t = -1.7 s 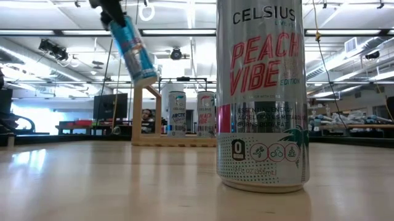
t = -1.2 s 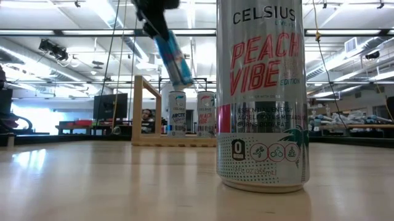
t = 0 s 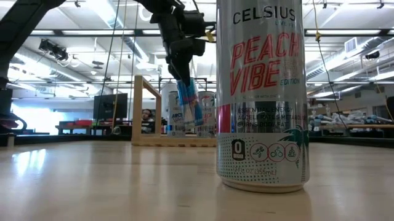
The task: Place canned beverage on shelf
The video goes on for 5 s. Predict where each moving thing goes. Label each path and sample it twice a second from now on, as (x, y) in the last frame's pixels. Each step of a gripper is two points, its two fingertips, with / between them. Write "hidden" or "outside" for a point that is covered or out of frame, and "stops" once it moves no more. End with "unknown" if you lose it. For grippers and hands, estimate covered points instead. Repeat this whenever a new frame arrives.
blue energy drink can: (190, 103) (187, 108) (185, 112) (183, 114) (183, 114) (183, 114) (183, 114) (183, 114) (183, 114) (188, 114) (201, 108)
robot's left gripper: (185, 89)/(188, 86) (186, 96)/(188, 91) (184, 95)/(186, 90) (183, 57)/(185, 49) (169, 34)/(170, 24) stops
robot's right gripper: outside/(250, 8) outside/(250, 8) outside/(251, 8) outside/(250, 8) (214, 10)/(219, 18) (200, 38)/(206, 42) (189, 69)/(192, 73) (182, 89)/(185, 91) (180, 96)/(184, 98) (182, 99)/(185, 100) (196, 92)/(200, 95)

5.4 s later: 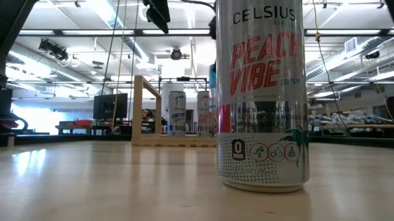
robot's right gripper: (214, 71)/(218, 75) (240, 84)/(246, 87) (252, 99)/(259, 100) (253, 101)/(260, 101) (252, 101)/(260, 101) (252, 100)/(261, 101) (243, 82)/(252, 85) (251, 80)/(265, 84) (249, 90)/(263, 93) (249, 92)/(264, 94) (250, 94)/(265, 96)

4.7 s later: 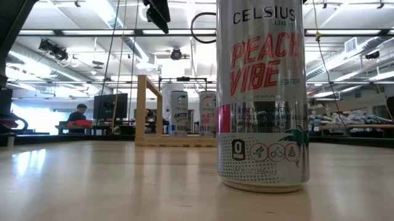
robot's right gripper: (249, 92)/(264, 95) (251, 97)/(265, 99) (253, 98)/(265, 99) (256, 94)/(268, 96) (258, 98)/(269, 99) (257, 99)/(270, 100) (258, 99)/(270, 100) (258, 99)/(270, 100) (258, 99)/(271, 100) (253, 91)/(266, 92) (256, 65)/(266, 68)

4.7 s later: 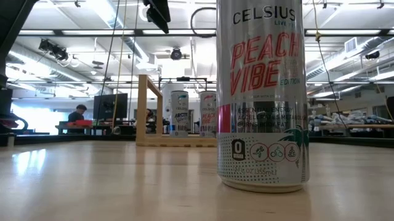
robot's left gripper: (167, 33)/(169, 23) (168, 31)/(169, 21) (169, 16)/(169, 2) (139, 7)/outside (122, 34)/(118, 20) (132, 32)/(130, 16) (133, 32)/(136, 16) (140, 30)/(147, 14) stops
robot's right gripper: (254, 84)/(267, 85) (265, 52)/(273, 55) (286, 26)/(294, 33) (317, 36)/(323, 45) (334, 16)/(333, 36) outside/(321, 16) outside outside/(322, 8) outside/(349, 20) outside outside

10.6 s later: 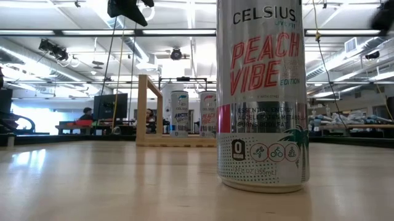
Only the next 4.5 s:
robot's left gripper: (146, 26)/(153, 9) (146, 23)/(149, 5) (139, 19)/outside stops
robot's right gripper: outside (284, 53)/(276, 70) (246, 71)/(249, 79) (233, 78)/(239, 84) (238, 95)/(243, 100) (236, 101)/(241, 104) (236, 102)/(242, 108) stops

